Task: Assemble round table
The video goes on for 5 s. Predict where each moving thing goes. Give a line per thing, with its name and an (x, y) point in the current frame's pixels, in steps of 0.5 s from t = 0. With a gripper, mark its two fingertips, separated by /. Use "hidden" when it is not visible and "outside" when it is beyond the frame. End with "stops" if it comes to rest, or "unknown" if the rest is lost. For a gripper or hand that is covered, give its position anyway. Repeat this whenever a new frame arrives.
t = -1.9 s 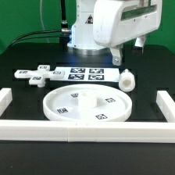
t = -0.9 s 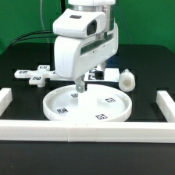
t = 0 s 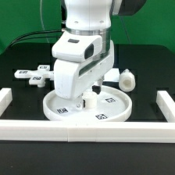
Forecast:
round white tabletop: (87, 104) (93, 105) (99, 106) (104, 107) (114, 107) (118, 107) stops
gripper: (81, 107)/(94, 95) (83, 106)/(92, 98) (83, 106)/(92, 98) (101, 110)/(108, 102) (113, 111)/(120, 102) (111, 113)/(121, 100) (106, 97)/(120, 86) (112, 82)/(130, 75) (107, 84)/(127, 77) (106, 79)/(132, 77) (112, 79)/(138, 79)

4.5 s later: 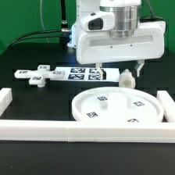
white cylindrical table leg: (127, 80) (127, 80) (127, 80) (127, 80) hidden hidden hidden hidden hidden (133, 59) (132, 63)
gripper: (106, 79)/(132, 77) (112, 79)/(138, 79) (111, 79)/(137, 79) (113, 79)/(139, 79) (115, 78)/(140, 78) (114, 83)/(138, 84) (120, 86)/(135, 86) (120, 79)/(136, 79) (121, 73)/(138, 72) (122, 65)/(141, 62) (123, 67)/(142, 65)

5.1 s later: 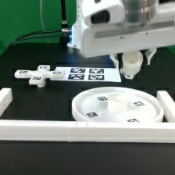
white cylindrical table leg: (132, 64) (126, 66) (119, 69) (117, 73) (118, 74) (118, 77) (119, 77) (120, 78) (121, 79) (120, 81) (118, 83)
gripper: (122, 66)/(142, 63) (116, 65)/(137, 62) (109, 60)/(130, 60) (107, 63)/(128, 63) (109, 65)/(129, 64) (110, 68)/(129, 68) (110, 67)/(129, 67) (111, 68)/(130, 67) (113, 69)/(132, 69) (111, 74)/(130, 73) (110, 75)/(129, 75)

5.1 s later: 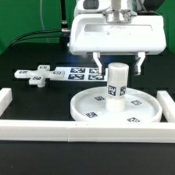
gripper: (105, 75)/(133, 75) (107, 65)/(138, 64) (108, 66)/(138, 65) (105, 73)/(135, 69) (105, 76)/(135, 71) (106, 76)/(124, 72) (106, 75)/(125, 72) (109, 74)/(128, 75) (115, 73)/(126, 77) (116, 72)/(126, 78) (109, 73)/(133, 77)

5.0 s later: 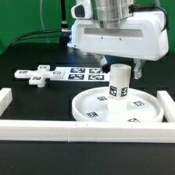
gripper: (109, 73)/(133, 77) (106, 74)/(138, 73) (106, 76)/(135, 71) (113, 77)/(135, 69) (117, 79)/(130, 69) (121, 83)/(122, 71) (121, 81)/(118, 73) (117, 81)/(117, 73) (112, 79)/(123, 73) (108, 78)/(125, 74) (109, 75)/(128, 76)

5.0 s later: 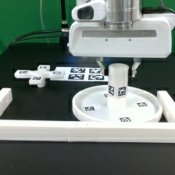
gripper: (109, 75)/(128, 76) (110, 75)/(127, 77) (116, 73)/(124, 79) (117, 71)/(135, 79) (112, 73)/(139, 77) (106, 77)/(136, 74) (109, 78)/(134, 72) (111, 80)/(128, 71) (117, 82)/(121, 72) (121, 83)/(116, 72) (119, 81)/(117, 74)

